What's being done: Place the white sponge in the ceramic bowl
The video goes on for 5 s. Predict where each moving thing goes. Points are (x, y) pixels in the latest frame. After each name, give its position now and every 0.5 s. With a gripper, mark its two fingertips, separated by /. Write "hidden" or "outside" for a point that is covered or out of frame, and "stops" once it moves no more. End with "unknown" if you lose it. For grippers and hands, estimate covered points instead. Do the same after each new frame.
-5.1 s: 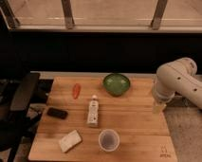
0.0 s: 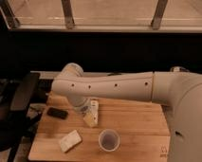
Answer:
robot gripper: (94, 124)/(92, 127) (91, 127)/(89, 129) (88, 129)/(87, 131) (86, 131)/(84, 134) (83, 133)/(82, 136) (81, 135)/(79, 138) (78, 137)/(77, 140) (75, 138)/(74, 142) (72, 139)/(74, 143) (71, 138)/(76, 144) (71, 137)/(79, 145)

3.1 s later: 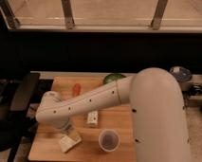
white sponge: (70, 141) (70, 141) (70, 141) (70, 141) (70, 140) (73, 135) (76, 130) (79, 124) (82, 119) (85, 113) (88, 108)
robot gripper: (77, 138)/(76, 141) (74, 138)/(74, 142) (71, 139)/(74, 143) (71, 138)/(76, 144) (71, 136)/(79, 144) (74, 130)/(82, 138) (77, 125)/(84, 132) (80, 119)/(87, 127) (83, 114)/(89, 121) (85, 108)/(92, 116) (88, 102)/(95, 110)

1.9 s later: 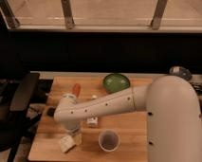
white sponge: (70, 142) (73, 136) (76, 131) (79, 125) (82, 120) (85, 115) (88, 109) (91, 104) (93, 98) (96, 93) (99, 88)
robot gripper: (71, 137)/(79, 145) (74, 131)/(81, 139) (76, 126)/(84, 134) (79, 120)/(86, 128) (82, 115)/(89, 122) (85, 109)/(92, 117) (88, 103)/(94, 111) (91, 98)/(97, 106) (93, 92)/(99, 100) (96, 87)/(102, 95) (99, 81)/(104, 89)

